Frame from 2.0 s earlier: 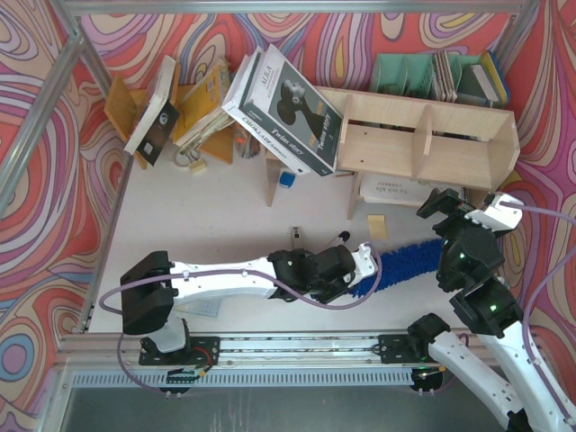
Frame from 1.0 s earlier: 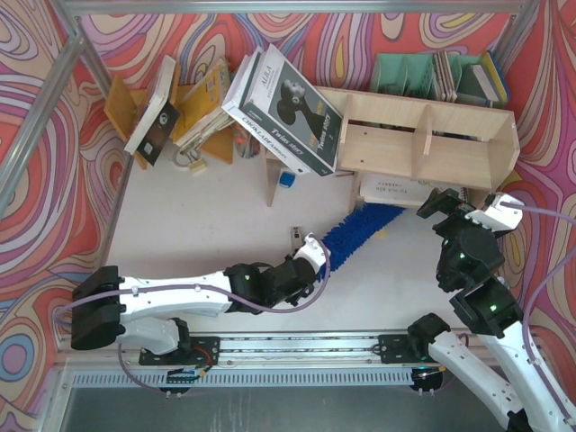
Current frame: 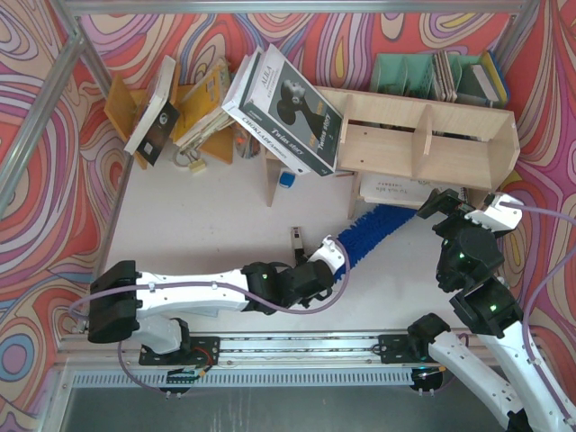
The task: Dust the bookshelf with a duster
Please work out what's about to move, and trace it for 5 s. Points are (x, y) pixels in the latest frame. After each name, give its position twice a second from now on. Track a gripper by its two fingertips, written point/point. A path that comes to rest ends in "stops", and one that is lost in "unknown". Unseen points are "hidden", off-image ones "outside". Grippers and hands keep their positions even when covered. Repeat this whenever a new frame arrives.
blue microfiber duster: (366, 235) (388, 240) (377, 240) (346, 235) (357, 232) (385, 236) (397, 240) (401, 241) (402, 233) (408, 231) (398, 241)
robot's left gripper: (309, 280)/(315, 287) (337, 278)/(343, 285) (319, 276)/(325, 283) (284, 279)/(290, 285) (298, 278)/(305, 284) (331, 275)/(337, 282) (338, 280)/(343, 287) (335, 283)/(341, 290) (339, 272)/(345, 279) (344, 276)/(349, 283) (337, 278)/(342, 286)

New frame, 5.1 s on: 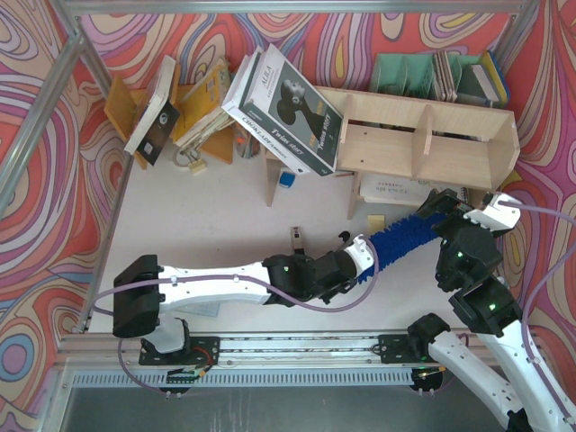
blue microfiber duster: (393, 244) (396, 250) (398, 250) (388, 246) (375, 242) (343, 238) (337, 239) (337, 240) (334, 239) (345, 245) (357, 248)
robot's left gripper: (334, 277)/(339, 285) (332, 286)/(337, 293) (331, 287)/(336, 294) (332, 281)/(338, 288) (314, 283)/(320, 290) (289, 284)/(296, 290) (285, 291)/(291, 297) (282, 289)/(289, 295) (279, 288)/(286, 295) (282, 297)/(288, 304) (292, 299)/(297, 307)

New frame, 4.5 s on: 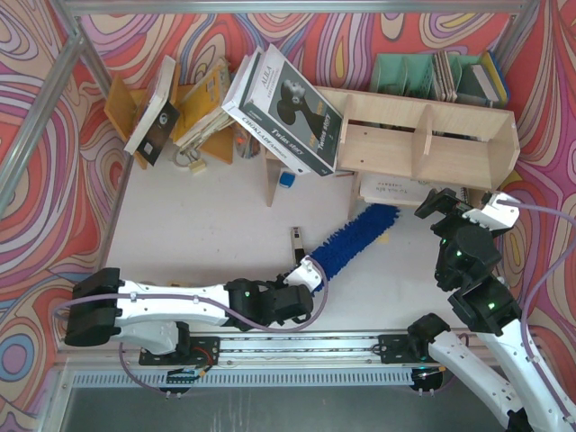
blue microfiber duster: (346, 245) (357, 248) (347, 247) (322, 242) (295, 236) (276, 225) (290, 221) (307, 215) (317, 212) (314, 207) (292, 206)
robot's left gripper: (282, 297)/(288, 304) (292, 299)/(297, 307) (257, 297)/(263, 305) (231, 294)/(239, 302) (229, 299)/(236, 306) (210, 290)/(218, 296) (240, 294)/(248, 300) (260, 286)/(269, 291) (278, 282)/(287, 286) (281, 274)/(290, 279) (250, 276)/(259, 280)
robot's right gripper: (435, 191)/(470, 209) (435, 189)/(469, 208) (431, 185)/(466, 203) (427, 184)/(463, 202) (423, 182)/(459, 198) stops

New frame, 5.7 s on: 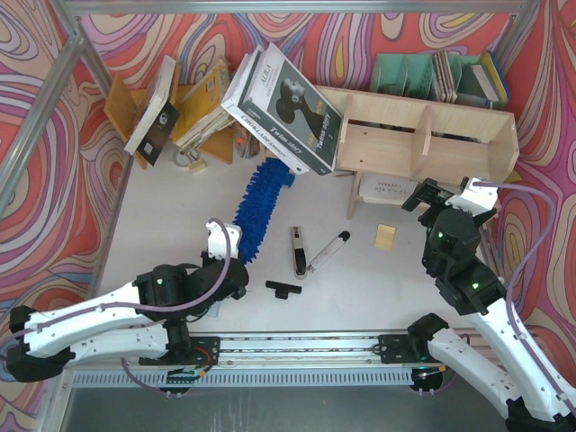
blue microfiber duster: (259, 205) (268, 193) (273, 198) (270, 199) (271, 204) (274, 208) (272, 200) (274, 199) (285, 203) (307, 201) (330, 198)
robot's left gripper: (231, 271)/(240, 273) (237, 252)/(246, 255) (245, 263)/(253, 265) (246, 265)/(254, 267) (243, 253)/(252, 255) (248, 274)/(256, 276) (251, 254)/(259, 256) (250, 260)/(259, 261) (258, 269)/(265, 270) (285, 257)/(293, 259) (308, 256)/(316, 258)

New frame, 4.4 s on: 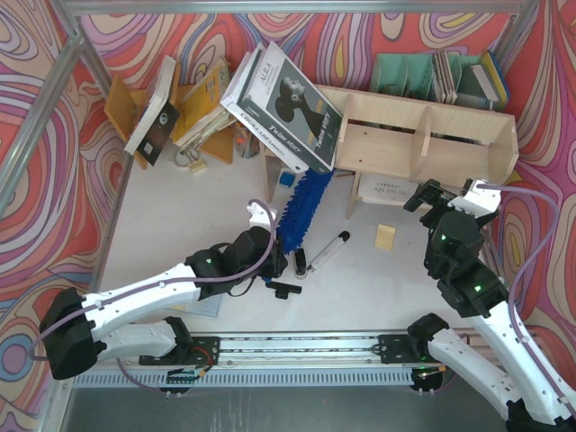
blue microfiber duster: (303, 202) (326, 199) (335, 203) (334, 200) (337, 199) (331, 197) (318, 195) (305, 192) (280, 195) (270, 207) (276, 222)
robot's left gripper: (279, 260)/(287, 262) (306, 254)/(314, 256) (312, 264)/(320, 266) (313, 266)/(321, 267) (315, 255)/(322, 257) (319, 267)/(326, 269) (308, 251)/(316, 253) (285, 248)/(294, 250) (256, 250)/(264, 251) (242, 266)/(251, 269) (232, 282)/(240, 286)
robot's right gripper: (423, 185)/(458, 201) (423, 187)/(459, 203) (423, 187)/(458, 203) (422, 187)/(458, 204) (422, 188)/(458, 204) (422, 188)/(458, 204) (422, 188)/(458, 204) (422, 188)/(457, 204) (422, 188)/(457, 204) (421, 188)/(456, 204) (410, 182)/(443, 198)

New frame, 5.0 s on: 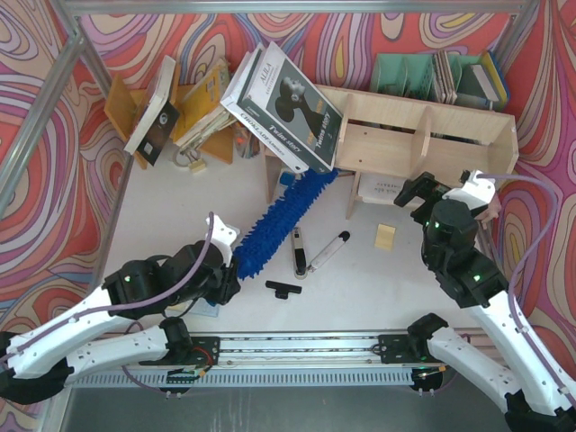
blue microfiber duster: (277, 222) (270, 227) (270, 236) (283, 232) (291, 182) (253, 105) (208, 88) (187, 89) (204, 125) (219, 151) (229, 161)
robot's left gripper: (232, 283)/(240, 287) (219, 288)/(227, 293) (207, 300)/(213, 305) (205, 299)/(210, 306) (215, 262)/(221, 270) (201, 208)/(211, 215) (184, 189)/(196, 193) (164, 193)/(177, 194) (179, 209)/(190, 210) (196, 217)/(206, 220) (206, 222)/(216, 225)
robot's right gripper: (409, 181)/(442, 198) (406, 176)/(438, 193) (402, 172)/(434, 190) (403, 172)/(434, 190) (412, 172)/(444, 190) (417, 181)/(452, 197) stops

